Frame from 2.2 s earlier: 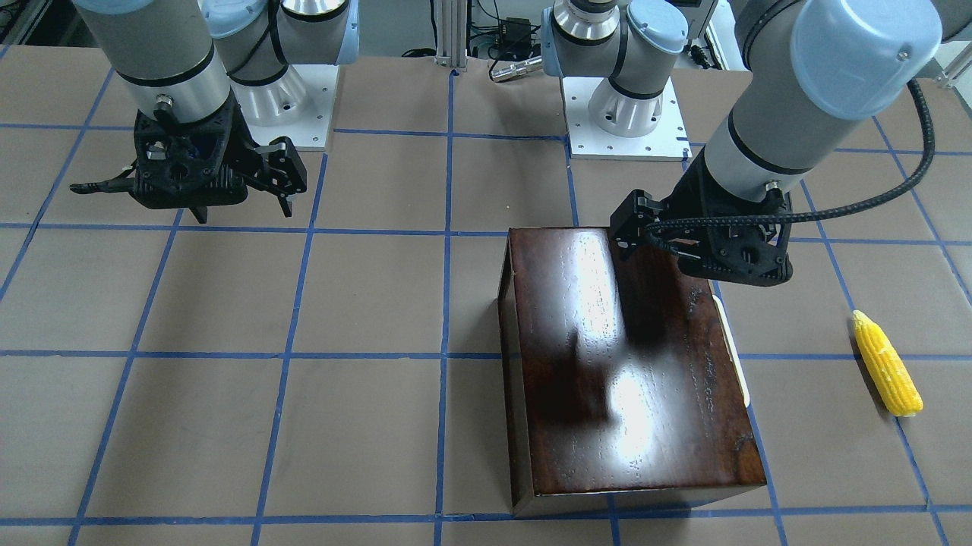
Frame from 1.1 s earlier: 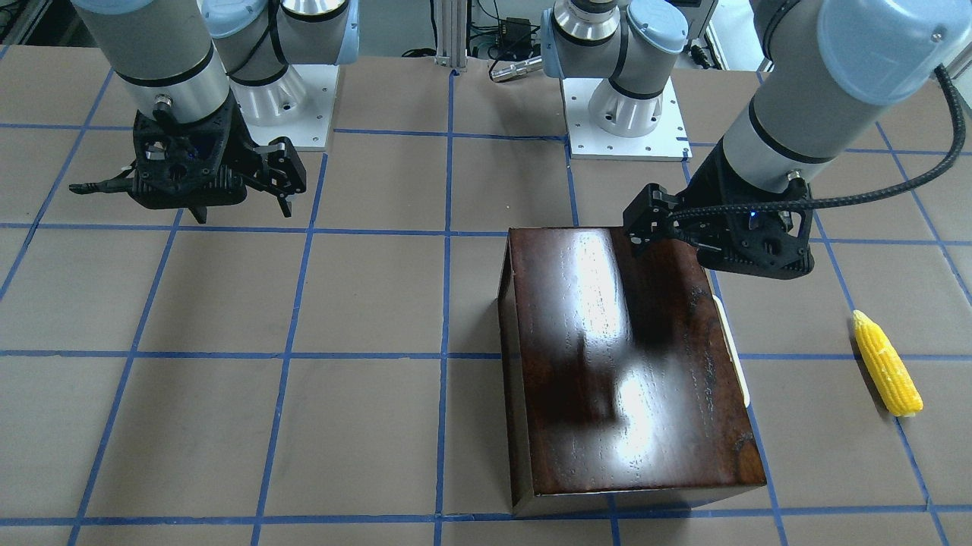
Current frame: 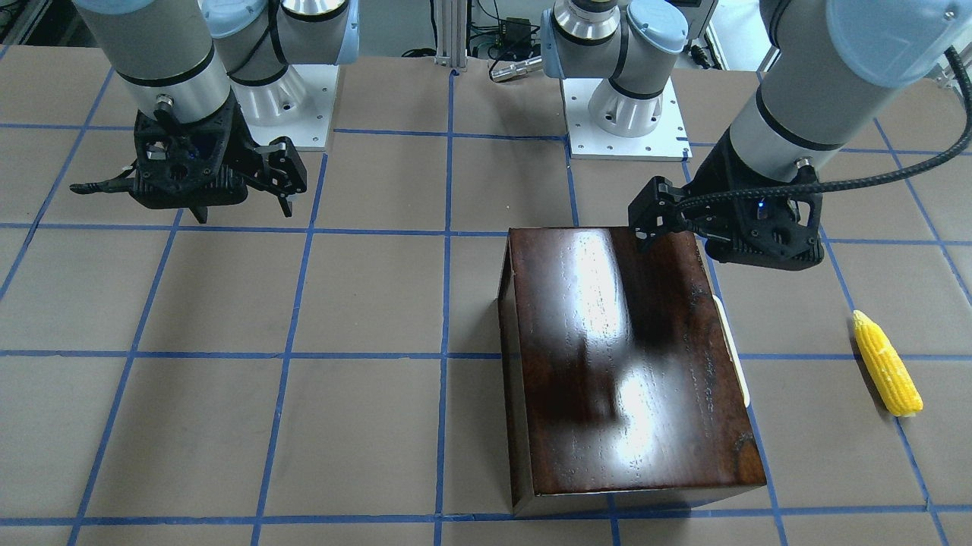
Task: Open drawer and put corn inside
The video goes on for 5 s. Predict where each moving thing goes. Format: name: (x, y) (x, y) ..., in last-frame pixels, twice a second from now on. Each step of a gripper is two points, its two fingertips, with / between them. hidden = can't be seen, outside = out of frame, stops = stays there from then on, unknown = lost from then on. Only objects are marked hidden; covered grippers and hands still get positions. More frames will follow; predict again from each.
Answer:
robot's left gripper: (720, 261)/(646, 253) (782, 267)/(712, 264) (855, 286)/(791, 278) (859, 320)/(800, 310) (837, 352)/(782, 338) (811, 365)/(760, 351) (794, 372)/(746, 356) (784, 378)/(737, 363) (777, 382)/(732, 366) (773, 383)/(729, 368) (770, 385)/(726, 370)

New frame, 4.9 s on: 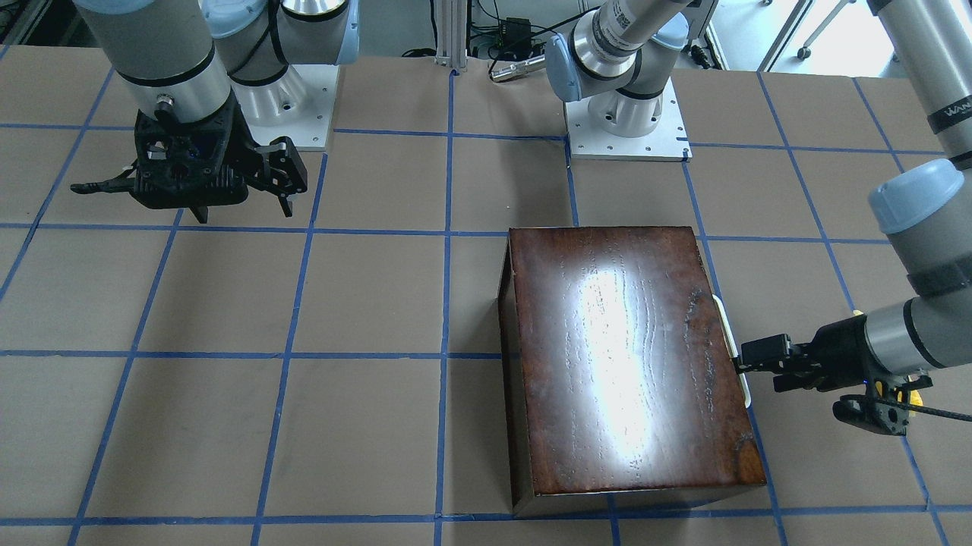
wooden drawer with white handle: (632, 370) (636, 370) (641, 370) (647, 370) (653, 370) (660, 370) (667, 370) (673, 370) (680, 370) (688, 370) (696, 370)
robot's left gripper: (770, 384)/(726, 369) (772, 389)/(727, 373) (780, 397)/(734, 381) (786, 398)/(740, 382) (792, 397)/(746, 378) (807, 399)/(758, 378) (817, 400)/(768, 379) (824, 401)/(774, 379) (832, 403)/(783, 380) (841, 401)/(792, 377) (848, 400)/(799, 375)

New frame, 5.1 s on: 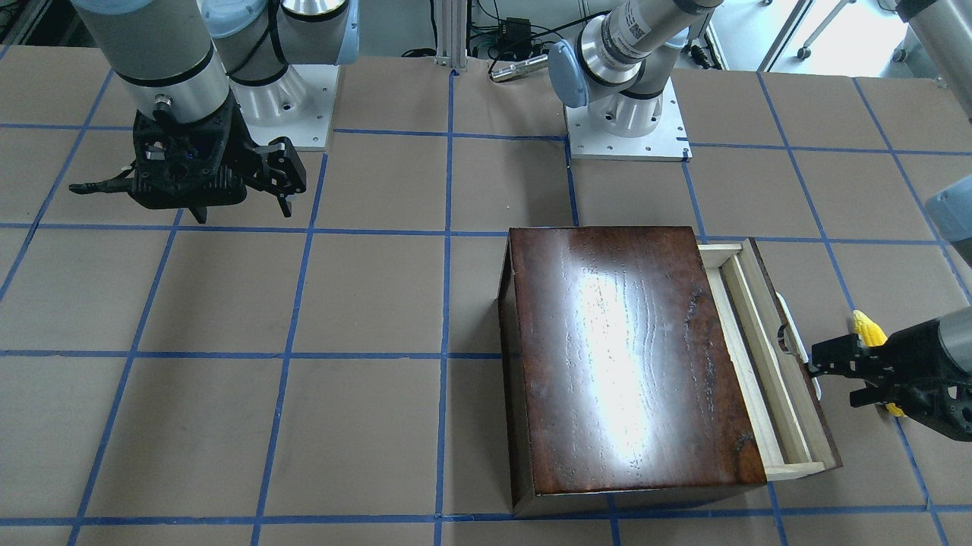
wooden drawer with white handle: (697, 370) (705, 370) (712, 370) stops
robot's left gripper: (850, 399)/(801, 375) (856, 401)/(806, 376) (864, 406)/(813, 379) (870, 410)/(819, 381) (873, 409)/(821, 380) (899, 384)/(848, 358) (944, 357)/(890, 342) (942, 349)/(890, 346) (928, 357)/(879, 359) (920, 370)/(871, 372) (909, 378)/(869, 380)

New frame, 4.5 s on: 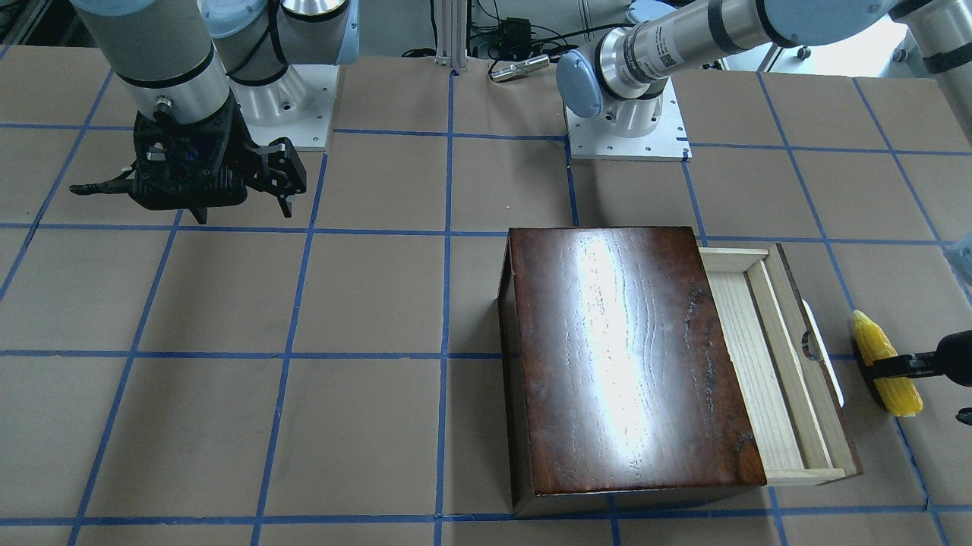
yellow corn cob: (887, 365) (896, 365) (907, 363) (933, 357) (903, 352) (851, 348) (808, 346) (795, 351) (785, 359) (778, 369) (770, 378)
robot's left gripper: (920, 371)/(871, 373) (907, 378)/(869, 380) (913, 378)/(890, 379) (946, 374)/(919, 373) (944, 358)/(922, 356) (872, 359)/(848, 354) (798, 364)/(777, 361) (793, 369)/(772, 365) (782, 374)/(763, 371) (778, 378)/(757, 376) (801, 378)/(749, 372)

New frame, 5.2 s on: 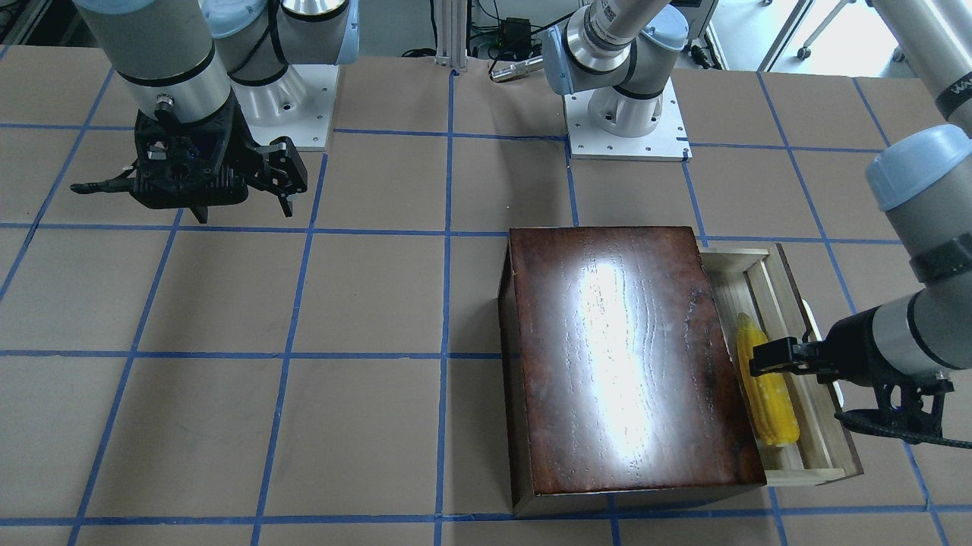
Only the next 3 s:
robot's left gripper: (816, 373)/(754, 367) (835, 345)/(765, 338) (788, 311)/(714, 305) (717, 281)/(643, 272) (692, 271)/(621, 260) (691, 254)/(619, 244) (690, 237)/(618, 227)

